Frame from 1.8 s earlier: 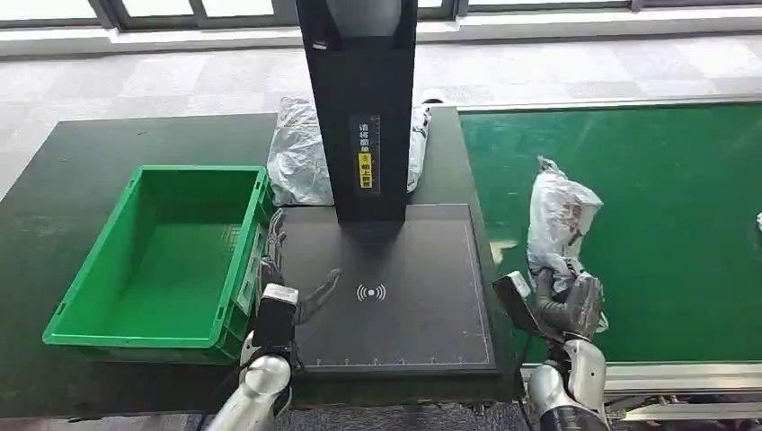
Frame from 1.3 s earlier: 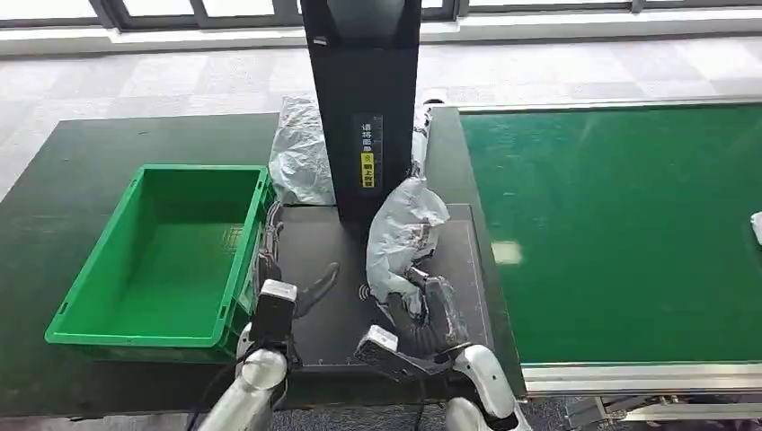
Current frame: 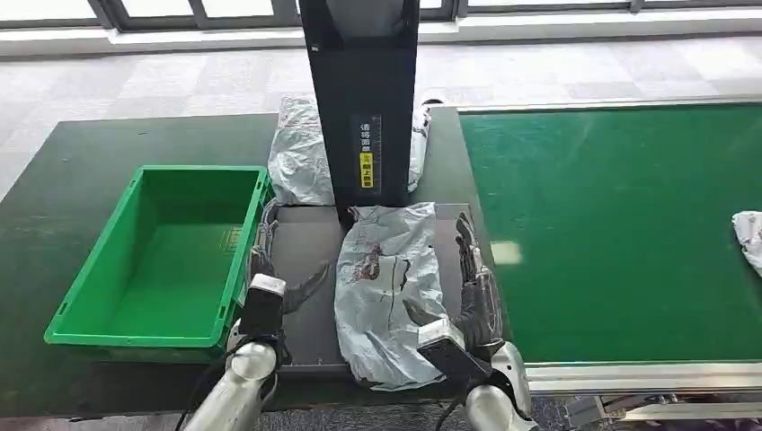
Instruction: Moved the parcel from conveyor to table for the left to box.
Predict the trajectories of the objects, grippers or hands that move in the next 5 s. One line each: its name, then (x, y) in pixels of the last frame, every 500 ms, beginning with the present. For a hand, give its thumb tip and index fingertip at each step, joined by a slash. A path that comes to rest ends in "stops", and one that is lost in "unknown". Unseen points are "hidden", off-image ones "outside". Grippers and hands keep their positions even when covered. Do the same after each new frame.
crumpled grey mailer bag: (388, 295) (400, 306) (407, 311) (337, 243) (242, 242) (145, 262) (145, 266) stops
grey mailer bag with red print: (751, 242) (749, 245) (746, 251) (743, 255) (741, 260) (738, 264) (736, 271) (733, 277) (729, 281) (725, 285) (721, 286)
left robot hand: (329, 262)/(274, 201) (362, 307)/(386, 273) (375, 311)/(396, 286) (307, 261)/(316, 231) (230, 257)/(225, 228) (155, 269)/(138, 243) (155, 243)/(87, 210) (170, 226)/(65, 184) (240, 240)/(162, 180) (299, 254)/(244, 180) (318, 260)/(266, 191)
right robot hand: (406, 302)/(462, 215) (418, 293)/(476, 207) (416, 292)/(475, 213) (428, 306)/(492, 230) (434, 308)/(503, 233) (438, 306)/(511, 231) (447, 308)/(522, 234) (454, 308)/(530, 235) (449, 299)/(524, 228) (445, 291)/(518, 223) (442, 288)/(511, 225)

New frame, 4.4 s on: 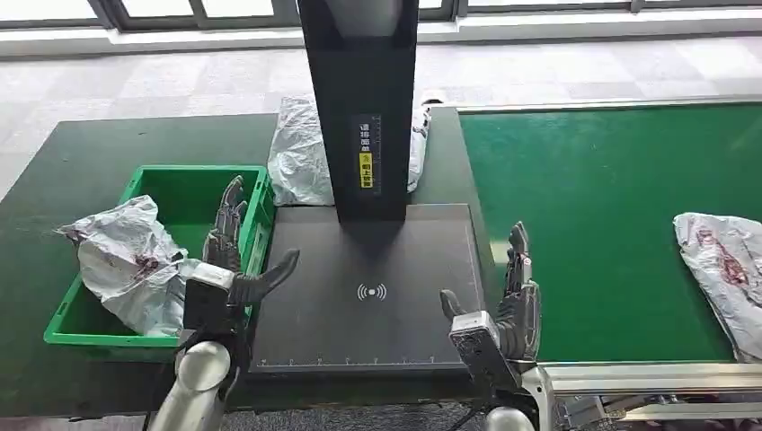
grey mailer bag with red print: (726, 285) (722, 286) (718, 287) (713, 288) (708, 289) (702, 289) (697, 290) (692, 290) (687, 290) (681, 291) (675, 292)
left robot hand: (295, 252)/(239, 177) (314, 259)/(262, 189) (333, 265)/(284, 200) (352, 271)/(306, 211) (351, 272)/(305, 211) (349, 272)/(303, 212) (349, 273)/(304, 212) (350, 273)/(305, 213) (351, 273)/(307, 214) (353, 268)/(308, 209) (357, 265)/(313, 206)
right robot hand: (445, 292)/(519, 223) (442, 289)/(512, 224) (439, 285)/(506, 226) (436, 282)/(499, 227) (449, 281)/(515, 229) (463, 280)/(531, 230) (497, 296)/(566, 251) (545, 322)/(615, 285) (593, 349)/(663, 319) (595, 342)/(665, 311) (599, 330)/(671, 298)

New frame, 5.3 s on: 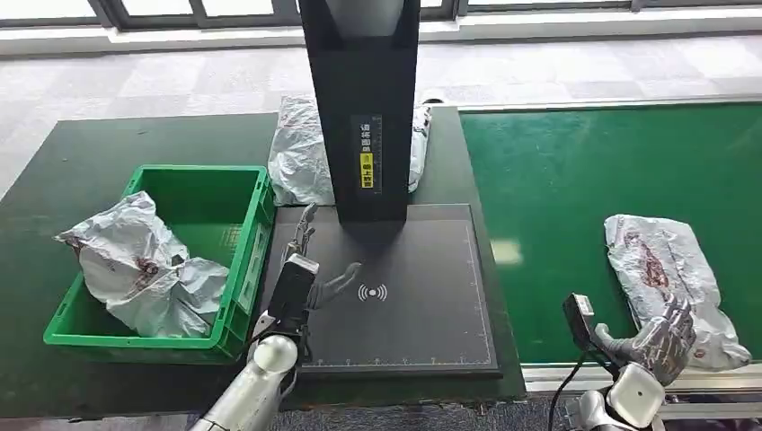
grey mailer bag with red print: (670, 292) (663, 292) (656, 292) (648, 293) (621, 286) (544, 286) (466, 287) (419, 287) (418, 288) (421, 290) (429, 286)
large white mailer bag with red and black print: hidden hidden hidden hidden (760, 232) (757, 235) (755, 239) (752, 243) (750, 248) (748, 251) (744, 255)
left robot hand: (358, 264)/(314, 205) (363, 268)/(320, 206) (364, 267)/(321, 206) (362, 264)/(319, 204) (351, 264)/(305, 205) (345, 261)/(296, 201) (338, 258)/(287, 197) (332, 261)/(282, 201) (354, 282)/(313, 213) (376, 320)/(398, 281) (377, 317)/(391, 294)
right robot hand: (600, 326)/(674, 296) (605, 343)/(675, 311) (614, 354)/(667, 323) (614, 349)/(651, 330) (599, 315)/(626, 302) (518, 326)/(538, 295) (438, 337)/(450, 287) (382, 356)/(396, 269) (399, 305)/(458, 217) (439, 279)/(513, 205) (442, 286)/(514, 214)

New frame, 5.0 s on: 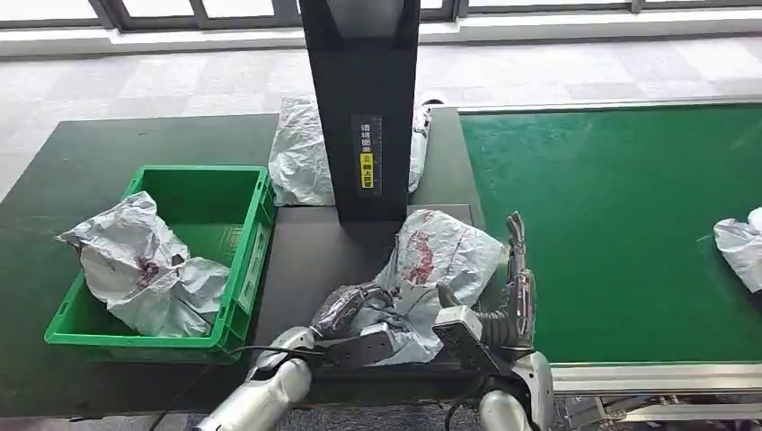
grey mailer bag with red print: (429, 286) (375, 271) (259, 247) (133, 238) (181, 252) (180, 257) stops
large white mailer bag with red and black print: (744, 255) (742, 257) (740, 259) (737, 262) (735, 265) (732, 270) (729, 273) (726, 276) (723, 277) (719, 279) (717, 280)
left robot hand: (377, 317)/(391, 294) (329, 285)/(338, 258) (228, 258)/(229, 231) (106, 252)/(98, 235) (180, 282)/(154, 242) (167, 295)/(121, 239) (162, 283)/(92, 224) (203, 272)/(128, 209) (312, 261)/(261, 196) (357, 257)/(313, 195) (362, 264)/(319, 202)
right robot hand: (442, 286)/(514, 214) (449, 292)/(527, 222) (455, 297)/(536, 230) (461, 301)/(544, 238) (464, 311)/(544, 244) (466, 314)/(545, 248) (463, 314)/(543, 245) (450, 306)/(525, 236) (420, 285)/(482, 220) (418, 273)/(479, 213) (423, 275)/(486, 214)

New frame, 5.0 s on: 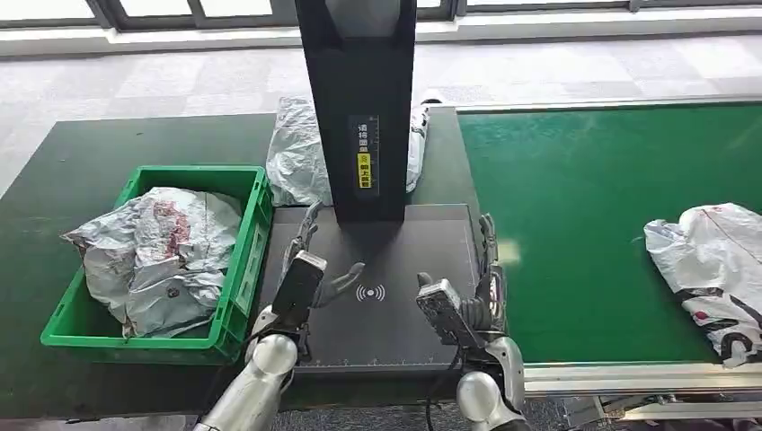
large white mailer bag with red and black print: (717, 280) (713, 281) (710, 281) (707, 281) (704, 281) (699, 281) (694, 282) (688, 282) (682, 282) (676, 282) (670, 282)
left robot hand: (362, 264)/(319, 202) (357, 267)/(312, 208) (351, 273)/(305, 214) (348, 271)/(302, 213) (349, 269)/(302, 211) (350, 262)/(305, 205) stops
right robot hand: (423, 275)/(486, 214) (456, 274)/(527, 223) (502, 286)/(576, 240) (571, 303)/(647, 268) (586, 315)/(663, 285) (596, 329)/(667, 293) (595, 322)/(666, 289) (594, 316)/(664, 283) (593, 316)/(662, 284) stops

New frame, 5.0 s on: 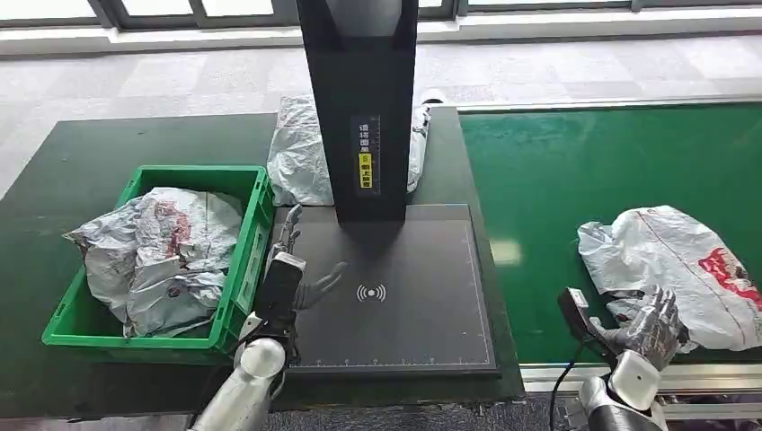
large white mailer bag with red and black print: (670, 282) (666, 282) (652, 285) (587, 276) (432, 278) (423, 288) (415, 298) (408, 300) (406, 299) (353, 287) (224, 259)
left robot hand: (345, 264)/(299, 205) (348, 262)/(302, 205) (344, 263)/(299, 206) (340, 265)/(294, 208) (342, 264)/(296, 202) (351, 277)/(313, 210) (360, 291)/(330, 217) (356, 313)/(368, 251) (363, 310)/(368, 271) (313, 292)/(309, 263) (180, 251)/(161, 213)
right robot hand: (593, 320)/(658, 287) (606, 335)/(644, 313) (607, 320)/(637, 302) (547, 290)/(578, 276) (397, 315)/(417, 279) (404, 313)/(443, 251) (412, 310)/(469, 222) (452, 293)/(520, 215) (457, 301)/(525, 227) (462, 305)/(532, 236) (467, 305)/(541, 241)

